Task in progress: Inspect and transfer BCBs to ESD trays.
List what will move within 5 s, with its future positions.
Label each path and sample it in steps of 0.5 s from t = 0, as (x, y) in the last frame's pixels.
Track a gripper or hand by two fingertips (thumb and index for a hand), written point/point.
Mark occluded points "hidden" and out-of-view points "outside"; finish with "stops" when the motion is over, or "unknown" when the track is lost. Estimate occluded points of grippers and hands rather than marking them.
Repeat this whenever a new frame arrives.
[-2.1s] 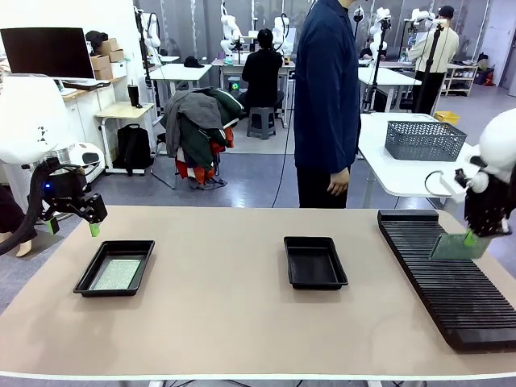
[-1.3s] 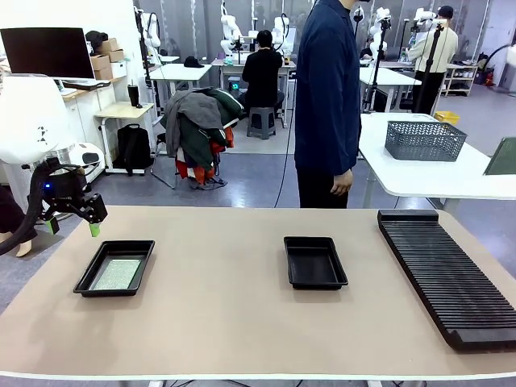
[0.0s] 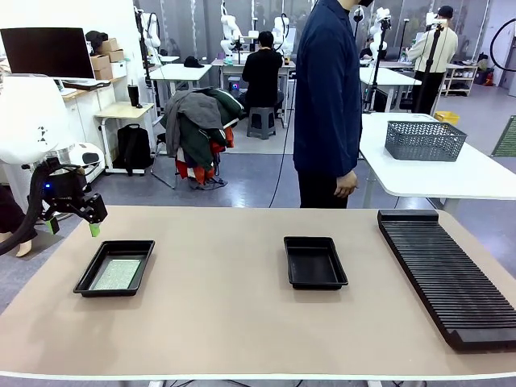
green circuit board: (514, 140) (477, 151) (402, 175) (370, 200) (338, 225) (313, 247) (312, 254) (311, 260) (312, 261) (312, 261) (317, 261)
robot's right gripper: outside (487, 149)/(487, 149) (413, 174)/(413, 173) (354, 201)/(354, 200) (324, 229)/(324, 229) (317, 248)/(317, 248) (317, 258)/(316, 258) (315, 261)/(314, 261) (315, 261)/(315, 261) (317, 263)/(313, 257) (323, 260)/(313, 250)

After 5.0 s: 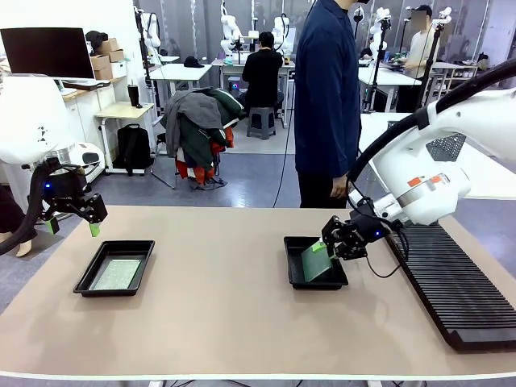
robot's left gripper: (94, 235)/(57, 232) (94, 235)/(57, 232) (94, 235)/(57, 232) (94, 235)/(57, 232) (94, 235)/(57, 232) (94, 235)/(57, 232) (94, 235)/(57, 232) (94, 235)/(57, 232) (98, 232)/(61, 229) (140, 210)/(102, 210) (197, 213)/(160, 215)
robot's right gripper: (323, 260)/(313, 250) (335, 262)/(315, 249) (353, 251)/(321, 243) (364, 245)/(329, 240) (364, 244)/(329, 239) (364, 244)/(329, 239) (364, 244)/(329, 239) (364, 244)/(329, 239) (364, 244)/(329, 238) (377, 242)/(345, 227) (401, 245)/(372, 228)

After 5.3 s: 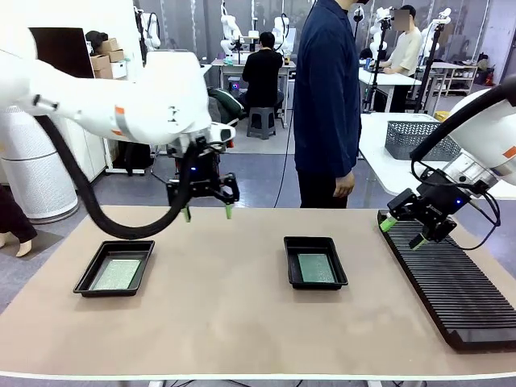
human hand: (351, 191)/(343, 196) (351, 191)/(343, 196) (351, 190)/(343, 195) (351, 188)/(344, 193) (351, 183)/(344, 188) (349, 180)/(342, 185) (346, 177)/(338, 182) stops
robot's left gripper: (228, 216)/(191, 218) (264, 220)/(228, 221) (288, 232)/(253, 233) (291, 245)/(258, 245) (294, 251)/(262, 252) (296, 254)/(264, 254) (298, 255)/(266, 254) (298, 255)/(266, 254) (297, 256)/(267, 255) (296, 257)/(273, 257) (290, 259)/(279, 259)

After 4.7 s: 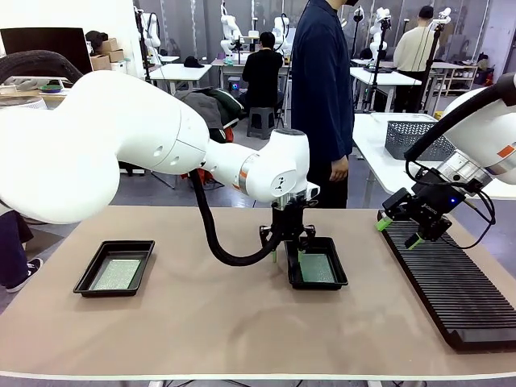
green circuit board: (316, 268) (316, 268) (313, 269) (313, 269) (313, 269) (312, 267) (310, 263) (293, 262) (254, 264) (212, 267) (187, 266)
black plastic tray: (314, 263) (314, 263) (312, 264) (312, 264) (312, 264) (311, 261) (308, 257) (290, 257) (251, 259) (209, 261) (185, 260)
robot's left gripper: (295, 258)/(276, 258) (288, 259)/(281, 259) (286, 258)/(285, 258) (286, 258)/(285, 258) (286, 258)/(285, 258) (288, 254)/(287, 254) (282, 250)/(281, 250) (267, 252)/(266, 253) (229, 256)/(228, 256) (189, 256)/(187, 257) (166, 255)/(165, 255)

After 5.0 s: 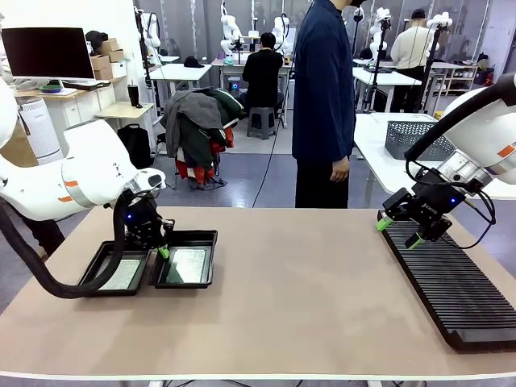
robot's left gripper: (166, 255)/(165, 255) (161, 259)/(160, 260) (164, 262)/(163, 263) (166, 264)/(165, 264) (167, 264)/(166, 265) (167, 264)/(166, 265) (170, 264)/(163, 265) (173, 257)/(154, 261) (174, 240)/(141, 244) (163, 233)/(126, 234) (163, 231)/(124, 231)

